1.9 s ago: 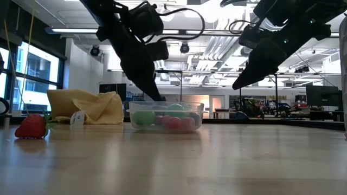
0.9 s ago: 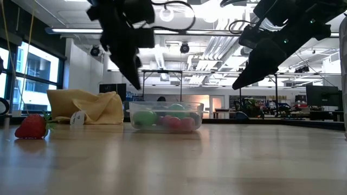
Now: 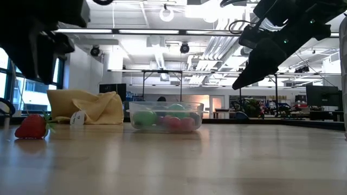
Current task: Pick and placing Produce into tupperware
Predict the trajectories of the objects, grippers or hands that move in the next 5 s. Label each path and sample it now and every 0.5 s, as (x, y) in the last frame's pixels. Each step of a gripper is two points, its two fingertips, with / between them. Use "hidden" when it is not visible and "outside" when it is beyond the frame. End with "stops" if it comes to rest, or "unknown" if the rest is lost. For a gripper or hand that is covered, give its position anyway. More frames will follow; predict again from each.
red toy strawberry: (33, 126) (33, 126) (33, 126) (33, 126) (33, 126) (50, 127) (62, 128) (66, 127) (69, 127) stops
robot's left gripper: (56, 87)/(44, 84) (51, 100)/(40, 100) (51, 106)/(39, 106) (55, 114)/(43, 116) (55, 119)/(43, 121) (58, 131)/(46, 135) (67, 130)/(52, 134) (84, 126)/(66, 131) (82, 132)/(64, 137) (87, 135)/(67, 143) (94, 136)/(74, 143)

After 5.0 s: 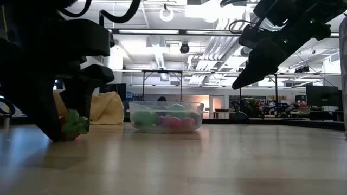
red toy strawberry: (71, 127) (71, 127) (71, 127) (78, 121) (110, 96) (157, 78) (163, 96) (163, 103) (162, 109) (161, 116) (158, 120)
robot's left gripper: (94, 136)/(74, 143) (95, 136)/(74, 143) (93, 136)/(76, 143) (95, 135)/(79, 142) (126, 102)/(118, 107) (163, 81)/(162, 82) (171, 100)/(168, 101) (169, 105)/(167, 106) (169, 111)/(166, 112) (169, 110)/(166, 113) (169, 93)/(164, 94)

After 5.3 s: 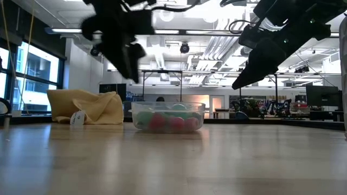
robot's left gripper: (139, 84)/(131, 81) (58, 77)/(39, 75) (21, 68)/(26, 64) outside outside outside outside outside outside outside outside

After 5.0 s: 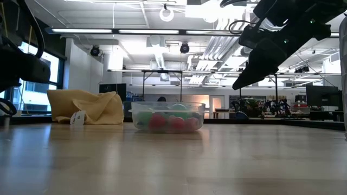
purple toy eggplant: hidden hidden hidden hidden hidden (8, 116) (33, 107) (66, 95) (104, 81) (138, 79) (163, 85)
robot's left gripper: outside outside outside outside outside outside/(3, 129) (34, 113)/(41, 117) (51, 108)/(54, 113) (90, 91)/(94, 93) (146, 83)/(149, 82) (161, 92)/(163, 92)

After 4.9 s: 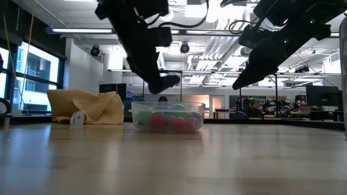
purple toy eggplant: (163, 83) (164, 93) (165, 101) (168, 107) (169, 109) stops
robot's left gripper: (159, 90)/(162, 89) (162, 100)/(164, 99) (161, 106)/(163, 106) (161, 106)/(163, 106) (161, 101)/(162, 101) (132, 81)/(128, 78) (52, 73)/(43, 70) outside outside/(12, 92) outside/(18, 109) outside/(2, 122)

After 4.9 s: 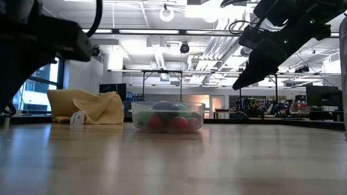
red toy strawberry: hidden hidden hidden hidden hidden hidden hidden (89, 77) (133, 74) (149, 84) (151, 91)
robot's left gripper: outside/(8, 120) outside/(2, 132) outside outside outside outside/(1, 151) (23, 118)/(46, 118) (92, 84)/(106, 85) (140, 77)/(148, 78) (150, 89)/(156, 88) (150, 99)/(156, 99)

